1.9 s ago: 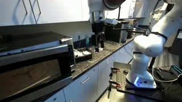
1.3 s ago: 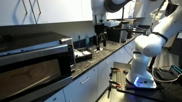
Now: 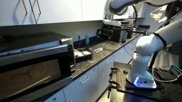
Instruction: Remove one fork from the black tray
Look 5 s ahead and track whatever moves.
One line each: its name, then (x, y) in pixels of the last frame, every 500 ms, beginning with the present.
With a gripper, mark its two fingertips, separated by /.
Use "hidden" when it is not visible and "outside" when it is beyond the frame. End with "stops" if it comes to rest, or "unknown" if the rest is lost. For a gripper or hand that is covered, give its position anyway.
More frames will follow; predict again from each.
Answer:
gripper: (107, 41)/(99, 40) (107, 41)/(99, 40) (105, 40)/(97, 38) (103, 42)/(96, 40) (103, 42)/(95, 40) (101, 44)/(94, 42) (96, 47)/(91, 46) (93, 48)/(87, 47) (93, 48)/(87, 47) (89, 51)/(85, 50) (86, 53)/(80, 52)

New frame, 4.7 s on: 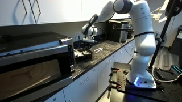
gripper: (88, 51)/(84, 51) (85, 54)/(80, 53) (83, 54)/(80, 54) (82, 54)/(80, 54) (82, 54)/(80, 54) (81, 54)/(80, 54) (82, 55)/(79, 55) (80, 55)/(80, 55) (80, 54)/(80, 54) (80, 52)/(80, 52) (82, 52)/(81, 52)

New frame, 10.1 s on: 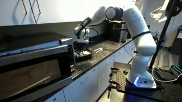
white plastic fork: (80, 53) (82, 52) (83, 50) (87, 49) (92, 48) (97, 49) (99, 50) stops
gripper: (80, 53)/(80, 53) (82, 52)/(81, 52) (83, 49)/(82, 49) (87, 49)/(86, 49) (93, 48)/(92, 48) (97, 48)/(97, 48) (100, 50)/(99, 50) (101, 52)/(100, 51) (101, 51)/(100, 51) (100, 49)/(95, 49) (96, 47)/(90, 46)

